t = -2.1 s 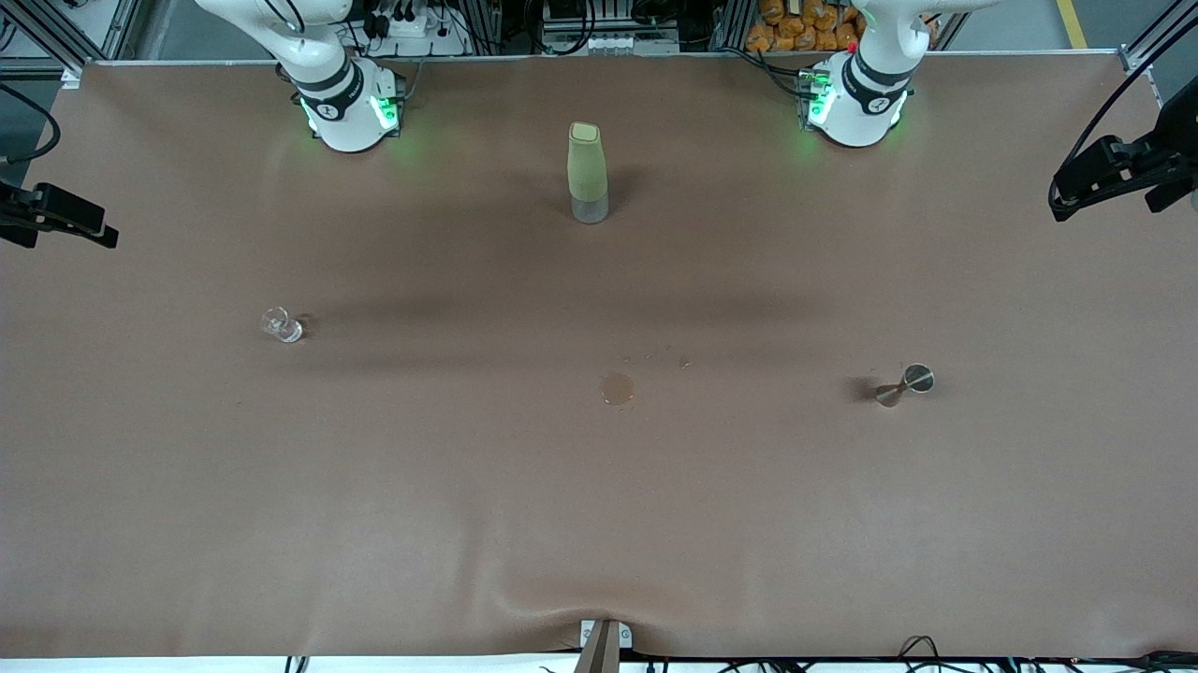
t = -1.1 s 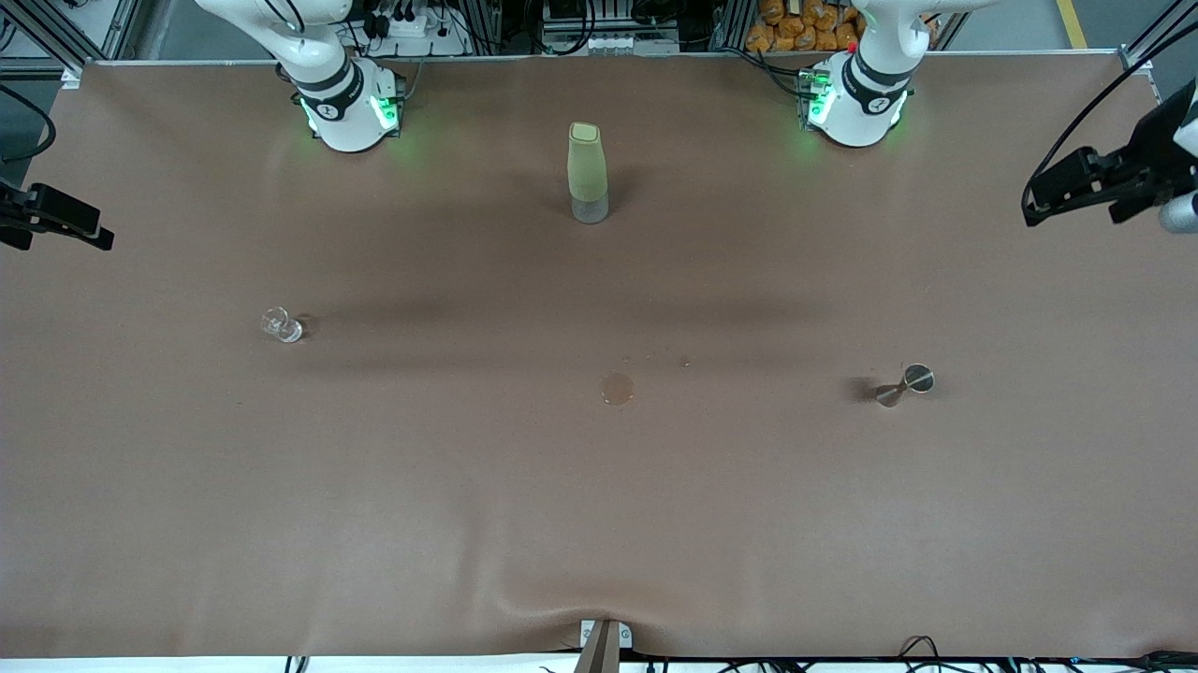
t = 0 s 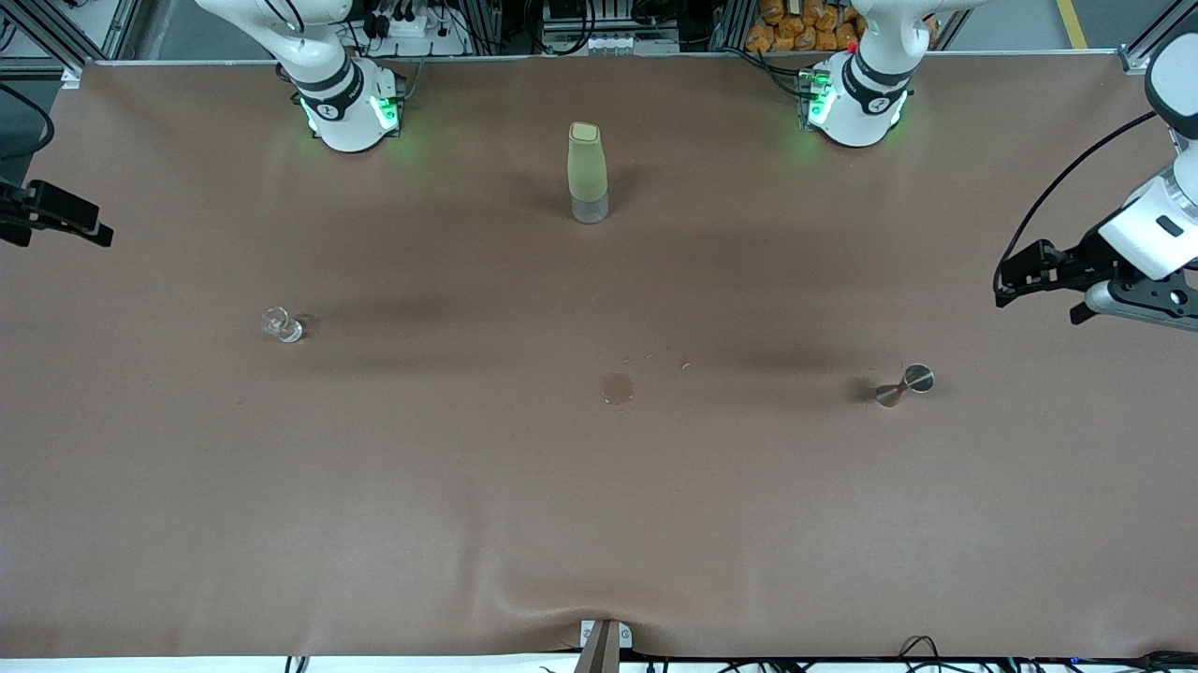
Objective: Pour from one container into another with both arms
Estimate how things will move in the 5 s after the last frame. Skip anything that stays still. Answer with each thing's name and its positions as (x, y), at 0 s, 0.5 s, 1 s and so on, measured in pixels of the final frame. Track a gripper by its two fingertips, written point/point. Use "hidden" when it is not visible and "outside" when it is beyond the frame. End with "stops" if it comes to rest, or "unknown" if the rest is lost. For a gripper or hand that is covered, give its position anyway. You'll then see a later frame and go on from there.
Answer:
robot's left gripper: (1000, 303)/(1069, 318) (1013, 307)/(1061, 345) (995, 323)/(1028, 369) (958, 332)/(979, 380) (934, 356)/(949, 399) (905, 365)/(917, 399) (906, 383)/(917, 413) (898, 383)/(908, 411) (893, 385)/(901, 409) stops
robot's right gripper: (32, 239)/(108, 240) outside/(62, 199) outside/(28, 176) outside outside/(8, 183) (44, 281)/(60, 220) (130, 321)/(137, 268) (192, 339)/(198, 293) (216, 343)/(226, 298) (244, 346)/(255, 303) (256, 351)/(268, 307)

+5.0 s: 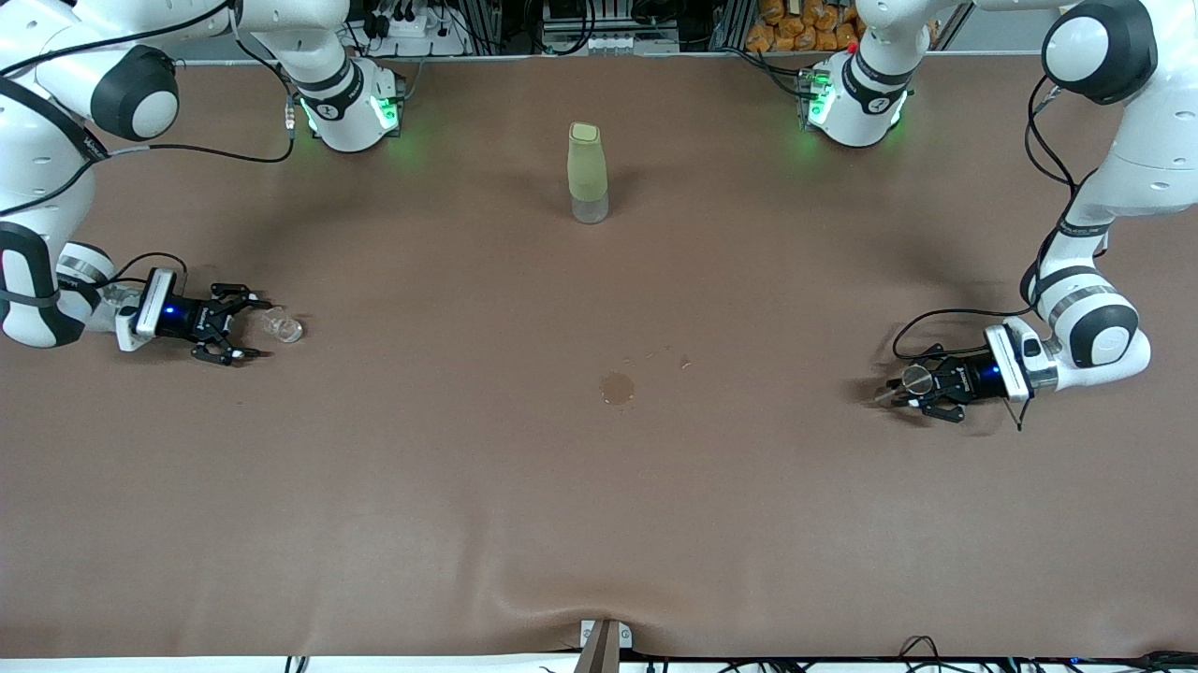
small clear glass cup: (283, 325) (283, 325) (283, 325) (284, 334) (300, 340) (316, 345) (324, 338) (323, 306) (334, 277) (401, 279) (475, 279)
metal jigger: (906, 385) (896, 386) (885, 387) (775, 382) (692, 378) (617, 372) (582, 359) (579, 359) (570, 358) (560, 351) (559, 354)
robot's left gripper: (888, 386)/(893, 403) (887, 382)/(889, 393) (867, 387)/(868, 398) (761, 384)/(759, 395) (670, 386)/(668, 397) (605, 373)/(604, 385) (571, 361)/(570, 373) (569, 366)/(569, 377) (559, 362)/(559, 374) (549, 354)/(549, 366) (548, 358)/(548, 370)
robot's right gripper: (256, 351)/(268, 308) (271, 356)/(282, 312) (285, 360)/(295, 317) (304, 354)/(310, 329) (324, 348)/(325, 342) (347, 353)/(348, 346) (359, 344)/(359, 337) (362, 310)/(362, 302) (374, 280)/(374, 272) (446, 288)/(447, 279) (524, 292)/(525, 283)

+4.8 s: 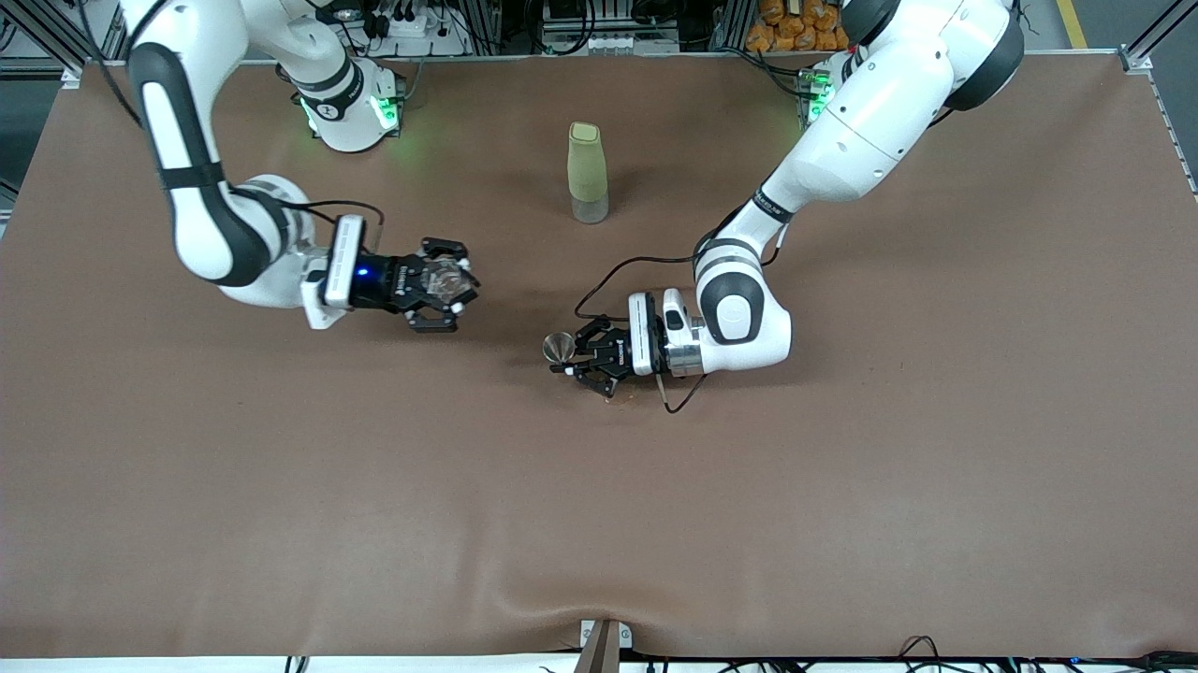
small clear glass cup: (447, 282) (513, 277) (537, 299) (544, 314) (554, 312) (559, 303) stops
robot's right gripper: (493, 293)/(494, 284) (560, 288)/(562, 279) (581, 315)/(583, 306) (589, 335)/(590, 326) (597, 325)/(598, 316) (602, 316)/(603, 307) (601, 311)/(602, 303) (601, 310)/(602, 302) (604, 307)/(605, 299) stops

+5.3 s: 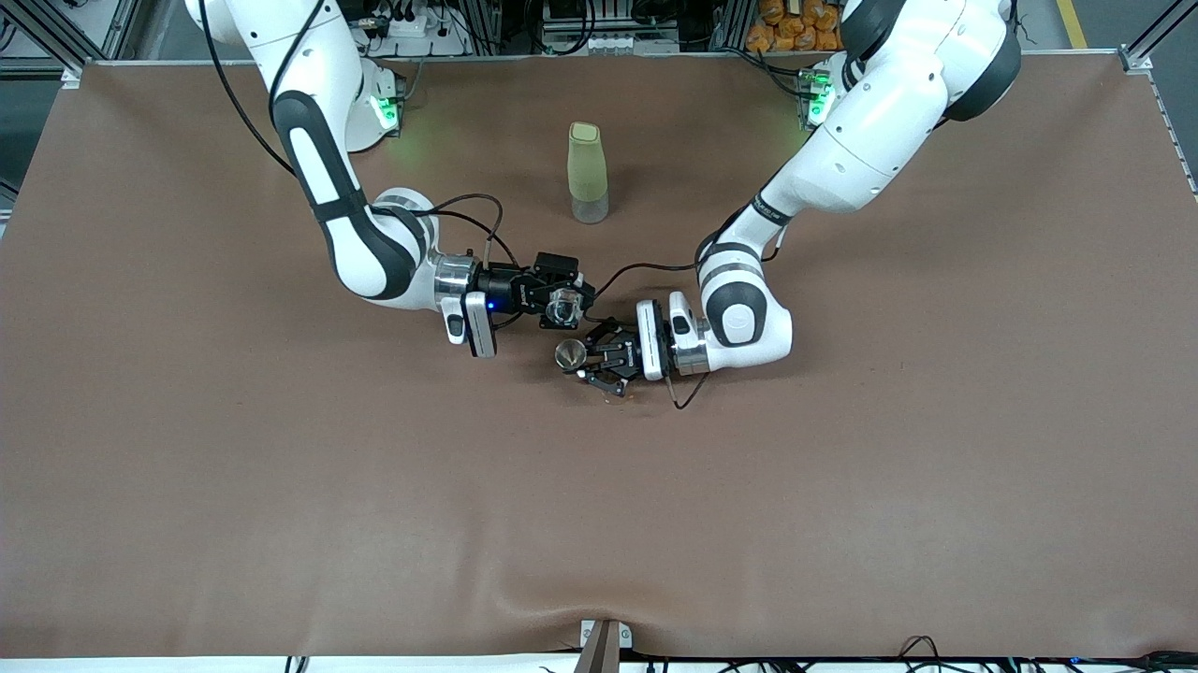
small clear glass cup: (563, 303) (563, 303) (563, 304) (563, 306) (563, 308) (562, 310) (562, 312) (560, 312) (558, 312) (492, 323) (393, 330)
metal jigger: (571, 359) (569, 357) (568, 356) (568, 356) (567, 355) (567, 354) (567, 353) (568, 354) (569, 355) (589, 368) (642, 386)
robot's left gripper: (561, 359)/(562, 370) (559, 358)/(560, 370) (557, 357)/(558, 368) (556, 356)/(557, 367) (556, 355)/(557, 367) (555, 354)/(556, 366) (556, 354)/(556, 366) (557, 355)/(558, 367) (557, 356)/(558, 367) (570, 366)/(571, 378) (621, 388)/(623, 401)
robot's right gripper: (608, 301)/(608, 295) (608, 299)/(608, 293) (608, 298)/(608, 293) (608, 298)/(608, 294) (608, 300)/(608, 297) (605, 304)/(605, 302) (605, 305)/(604, 304) (605, 310)/(604, 309) (604, 305)/(605, 299) (536, 329)/(537, 321) (430, 341)/(430, 332)

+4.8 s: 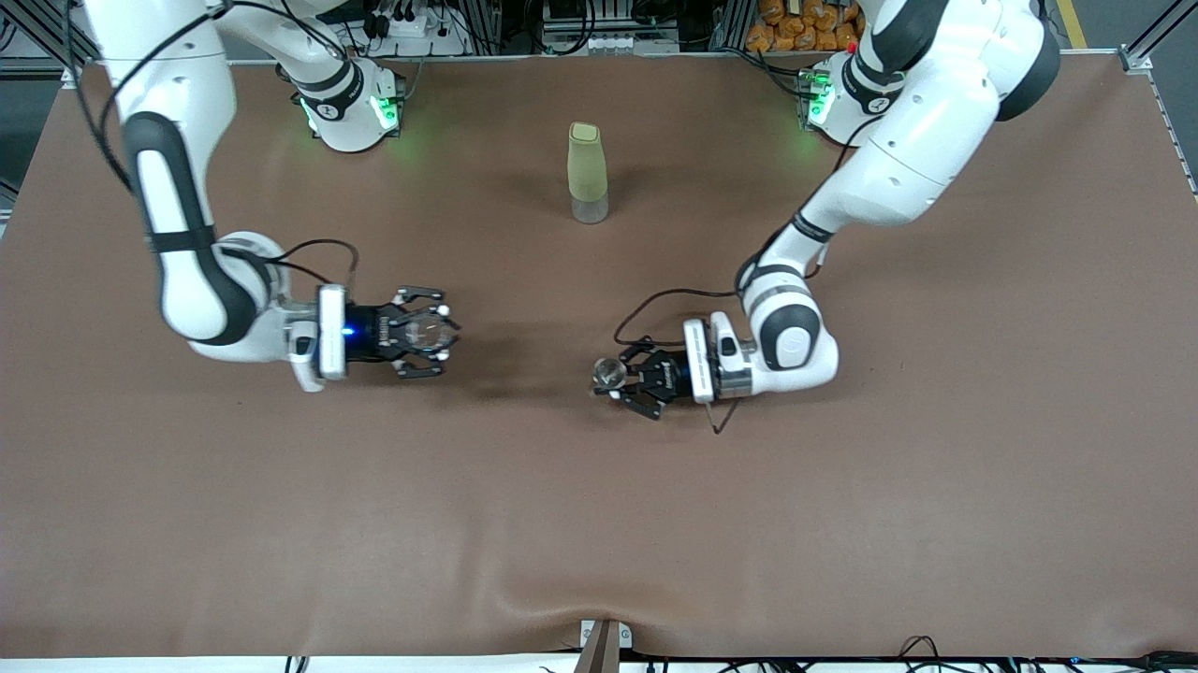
small clear glass cup: (429, 333) (344, 327) (322, 325) (304, 328) (303, 343) stops
metal jigger: (608, 380) (693, 394) (782, 382) (859, 372) (895, 363) (902, 358) (902, 354) stops
robot's left gripper: (594, 379)/(595, 391) (676, 395)/(676, 407) (768, 382)/(767, 394) (844, 366)/(844, 378) (882, 358)/(881, 370) (884, 351)/(883, 362) (888, 348)/(888, 359) (888, 346)/(888, 357) (899, 333)/(896, 368) (936, 330)/(931, 379) (1027, 333)/(1029, 387)
robot's right gripper: (469, 338)/(469, 329) (380, 337)/(381, 329) (334, 334)/(335, 327) (339, 340)/(340, 333) (332, 358)/(334, 351) (339, 359)/(340, 352) (329, 373)/(335, 343) (299, 371)/(307, 326) (237, 341)/(241, 294) (162, 296)/(177, 259) (104, 271)/(143, 246)

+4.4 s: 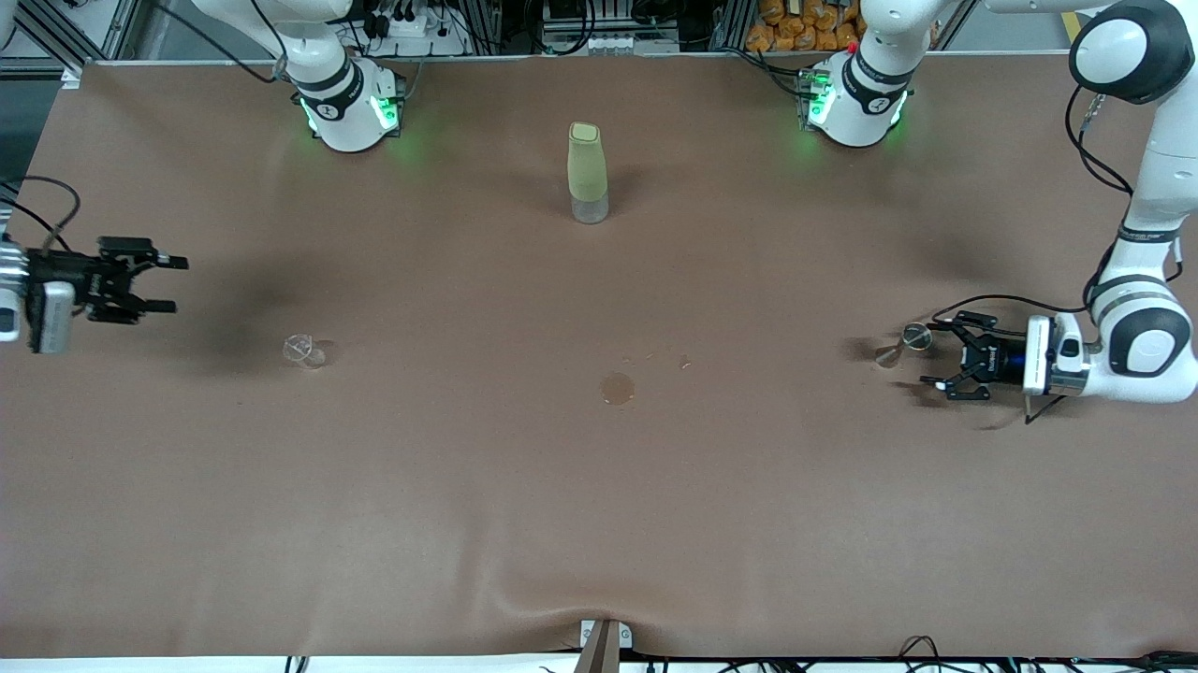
robot's left gripper: (927, 329)/(922, 377) (1012, 332)/(1013, 386) (1064, 317)/(1091, 369) (968, 301)/(1025, 325) (975, 293)/(1052, 290) (1040, 276)/(1121, 266) (1069, 236)/(1154, 224) (1032, 228)/(1109, 213) (1040, 229)/(1117, 213) (1021, 209)/(1098, 196) (1029, 208)/(1106, 195)
robot's right gripper: (174, 304)/(186, 264) (111, 275)/(146, 249) (79, 234)/(140, 219) (65, 229)/(132, 222) (72, 239)/(142, 235) stops

